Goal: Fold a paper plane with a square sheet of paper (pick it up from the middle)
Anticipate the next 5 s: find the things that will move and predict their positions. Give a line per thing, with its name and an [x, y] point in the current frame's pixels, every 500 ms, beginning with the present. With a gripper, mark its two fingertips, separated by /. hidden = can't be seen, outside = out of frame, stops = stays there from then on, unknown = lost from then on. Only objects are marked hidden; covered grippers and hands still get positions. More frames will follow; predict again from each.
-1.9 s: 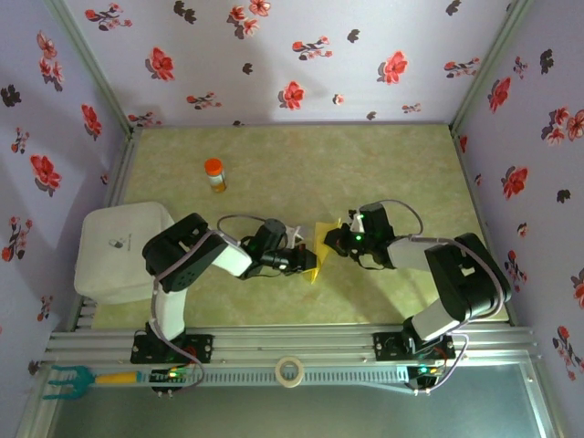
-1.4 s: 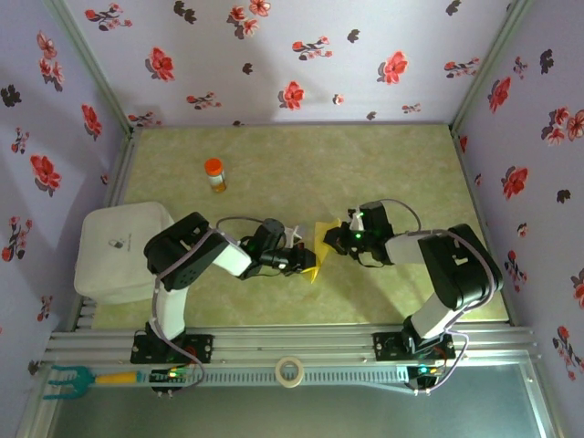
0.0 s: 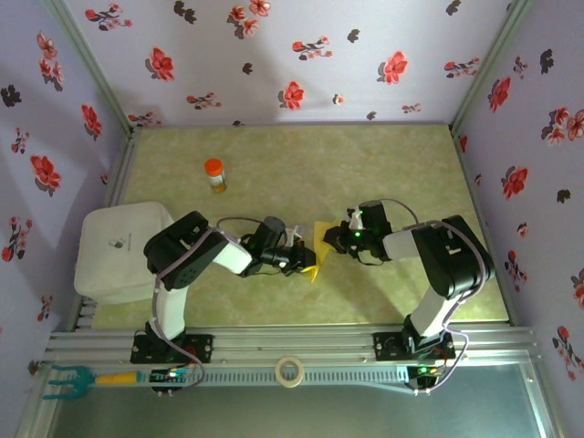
robot's left gripper: [319, 264]/[320, 264] [319, 264]/[319, 264] [317, 267]/[320, 265] [316, 270]/[318, 269] [314, 275]/[315, 275] [314, 276]/[314, 276] [314, 278]/[314, 278] [312, 281]/[314, 280] [317, 274]/[317, 274] [331, 260]/[331, 260] [324, 262]/[325, 262]

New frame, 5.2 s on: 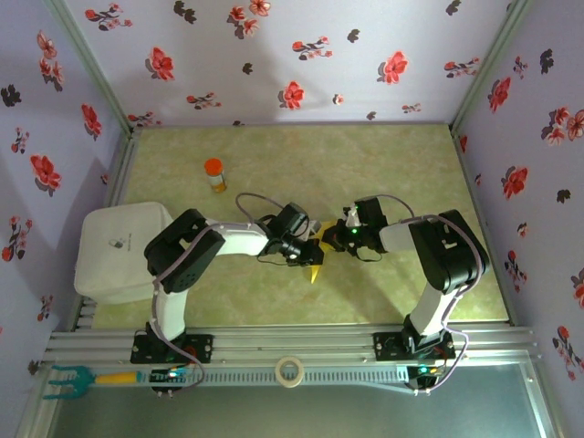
robot's left gripper: [323, 263]/[324, 263] [319, 269]/[320, 269] [313, 279]/[313, 279] [308, 286]/[308, 286] [325, 260]/[325, 260] [323, 275]/[324, 275] [318, 283]/[319, 283] [320, 256]/[320, 256] [326, 252]/[326, 252] [321, 259]/[321, 259] [319, 265]/[319, 265]

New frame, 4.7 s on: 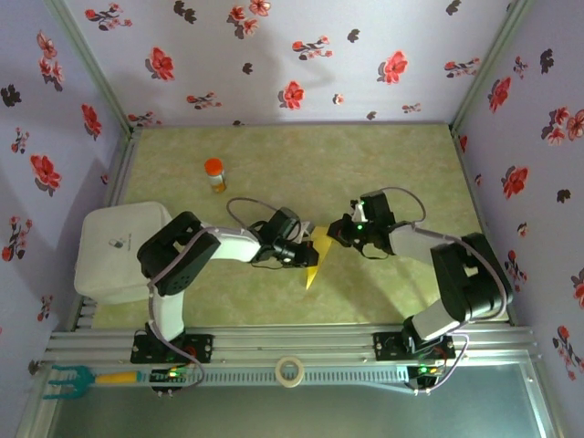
yellow folded paper: [318, 251] [318, 252] [318, 252] [318, 252] [320, 251] [326, 242] [329, 240] [324, 248] [321, 253] stops
robot's left gripper: [318, 264]/[319, 264] [319, 265]/[319, 265] [318, 265]/[319, 265] [318, 266]/[319, 266] [317, 267]/[318, 267] [317, 268]/[317, 268] [306, 277]/[306, 277] [322, 255]/[323, 255] [323, 262]/[323, 262] stops
robot's right gripper: [327, 234]/[328, 235] [321, 250]/[321, 250] [321, 248]/[321, 248] [327, 234]/[328, 234] [317, 243]/[318, 243] [332, 228]/[332, 228] [335, 226]/[335, 227] [326, 241]/[326, 242] [325, 243]/[325, 243] [338, 235]/[338, 235] [342, 219]/[343, 220]

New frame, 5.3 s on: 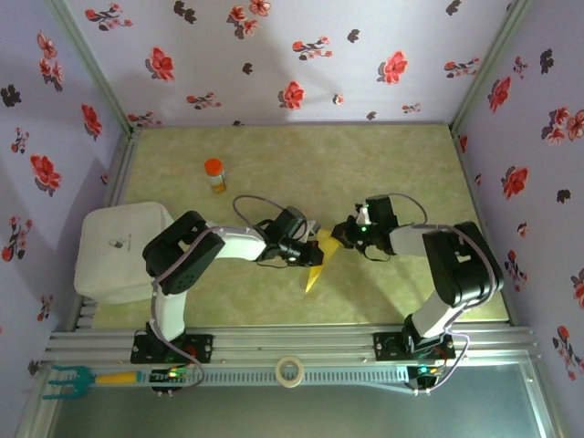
robot's left gripper: [323, 263]/[323, 263] [323, 264]/[323, 264] [323, 264]/[323, 264] [322, 265]/[322, 265] [329, 260]/[330, 260] [322, 272]/[323, 272] [306, 288]/[306, 288] [300, 254]/[303, 253] [304, 262]/[308, 261] [308, 264]/[312, 263] [310, 264]/[315, 263]
robot's right gripper: [331, 235]/[332, 236] [342, 233]/[342, 233] [334, 227]/[334, 227] [330, 244]/[330, 244] [329, 244]/[330, 244] [328, 243]/[329, 244] [327, 242]/[328, 243] [336, 233]/[340, 237] [332, 255]/[335, 258] [331, 258]/[333, 261] [328, 260]/[331, 262]

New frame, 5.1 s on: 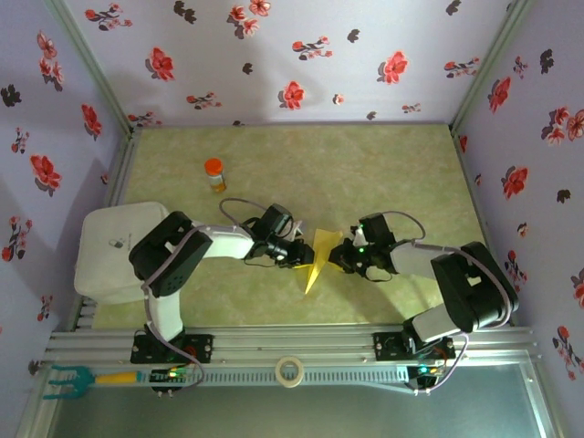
yellow folded paper: [322, 254] [322, 254] [323, 254] [321, 253] [312, 249] [302, 245] [296, 247] [290, 249] stops
robot's left gripper: [311, 264]/[316, 263] [313, 266]/[317, 265] [312, 266]/[317, 265] [316, 268]/[320, 267] [318, 267]/[318, 267] [302, 253]/[302, 253] [288, 255]/[288, 255] stops
robot's right gripper: [328, 261]/[330, 263] [327, 262]/[329, 264] [326, 262]/[328, 264] [325, 262]/[327, 263] [325, 261]/[327, 263] [330, 255]/[334, 257] [331, 254]/[334, 257] [329, 253]/[333, 256] [327, 250]/[331, 253] [311, 239]/[316, 243] [301, 236]/[306, 241]

